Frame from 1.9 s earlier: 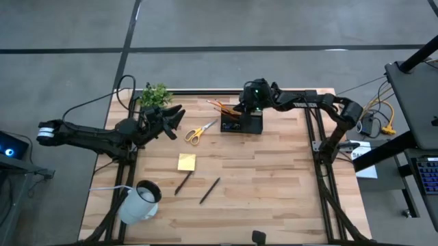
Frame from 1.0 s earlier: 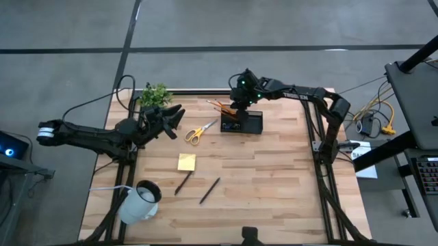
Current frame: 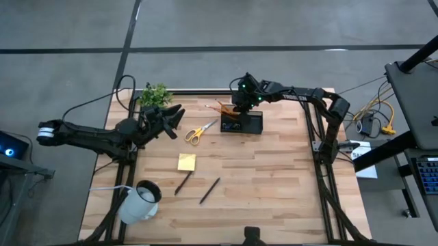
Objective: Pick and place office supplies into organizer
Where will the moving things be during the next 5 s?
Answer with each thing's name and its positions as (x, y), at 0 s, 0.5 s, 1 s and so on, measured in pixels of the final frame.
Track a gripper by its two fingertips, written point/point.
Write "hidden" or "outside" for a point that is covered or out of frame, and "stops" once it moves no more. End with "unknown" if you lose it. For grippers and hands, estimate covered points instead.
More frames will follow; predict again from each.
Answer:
orange pencil: (222, 110) (222, 110) (222, 110) (222, 110) (222, 110) (222, 110) (222, 110) (223, 109) (224, 108) (222, 102) (219, 95)
robot's right gripper: (233, 111)/(233, 111) (233, 109)/(233, 109) (225, 104)/(225, 104) (216, 102)/(216, 101) (208, 106)/(208, 99) (206, 109)/(205, 102) (208, 111)/(207, 104) (208, 109)/(207, 106) (207, 109)/(207, 108) (206, 106)/(206, 105) (203, 95)/(203, 94)

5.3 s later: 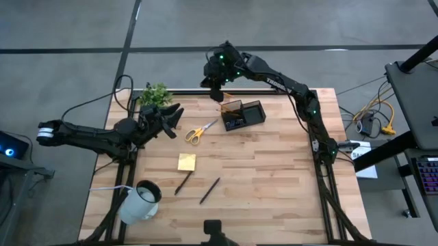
orange pencil: (218, 90) (217, 89) (216, 88) (221, 87) (225, 96) (229, 96) (231, 98) (229, 101) (229, 105) (228, 108) (228, 109)
robot's right gripper: (201, 86)/(202, 86) (200, 80)/(200, 80) (203, 74)/(203, 73) (210, 77)/(210, 77) (215, 83)/(215, 83) (222, 85)/(222, 85) (223, 88)/(223, 88) (219, 91)/(220, 91) (220, 95)/(220, 94) (221, 97)/(221, 95) (226, 95)/(226, 93)

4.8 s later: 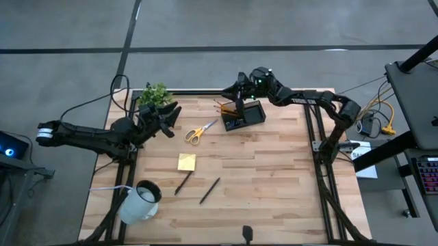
robot's left gripper: (177, 102)/(180, 106) (177, 102)/(180, 106) (178, 103)/(181, 107) (179, 103)/(182, 107) (180, 104)/(183, 108) (182, 106)/(185, 110) (195, 115)/(197, 121) (203, 135)/(203, 140) (205, 153)/(206, 156) (201, 180)/(202, 181) (192, 179)/(197, 182)
robot's right gripper: (221, 95)/(222, 92) (241, 100)/(241, 98) (256, 113)/(256, 112) (261, 120)/(262, 118) (268, 118)/(268, 117) (272, 122)/(272, 120) stops

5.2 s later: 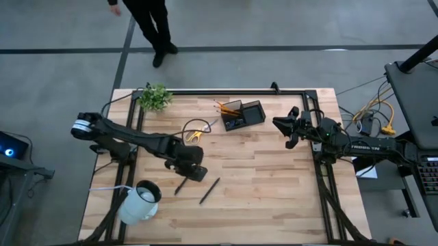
black pen: (183, 182) (183, 182) (183, 182) (183, 182) (183, 182) (183, 182) (183, 183) (183, 183) (182, 184) (180, 188) (179, 195)
robot's left gripper: (193, 178)/(198, 181) (186, 180)/(192, 182) (184, 178)/(190, 181) (184, 175)/(190, 178) (188, 177)/(193, 180) (186, 177)/(192, 180) (186, 179)/(191, 182) (186, 179)/(187, 180) (186, 182)/(187, 182) (186, 184)/(186, 185) (182, 193)/(182, 193)

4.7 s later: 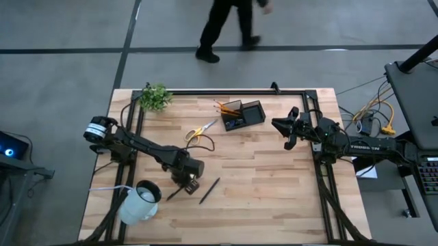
black pen: (179, 191) (179, 197) (185, 201) (198, 196) (215, 179) (231, 158) (239, 124) (237, 101) (239, 96) (239, 98) (238, 99)
robot's left gripper: (184, 187)/(185, 188) (183, 196)/(183, 196) (191, 201)/(192, 202) (206, 196)/(206, 196) (220, 178)/(220, 179) (234, 154)/(234, 154) (240, 119)/(240, 119) (238, 96)/(238, 97) (239, 92)/(239, 92) (240, 94)/(240, 94) (239, 96)/(240, 96)

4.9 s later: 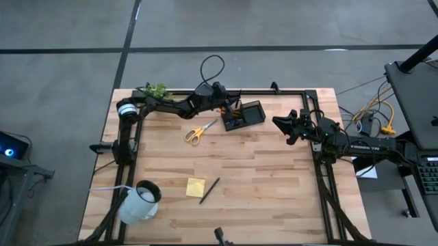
black pen: (238, 99) (237, 99) (235, 105) (233, 107) (233, 107) hidden hidden hidden (233, 107) stops
robot's left gripper: (240, 96)/(240, 96) (238, 94)/(239, 96) (238, 93)/(240, 96) (238, 88)/(240, 91) (239, 88)/(241, 92) (239, 109)/(239, 113) (240, 140)/(240, 142) (231, 159)/(232, 161) (224, 176)/(227, 178) (223, 189)/(226, 192) (218, 190)/(225, 195)

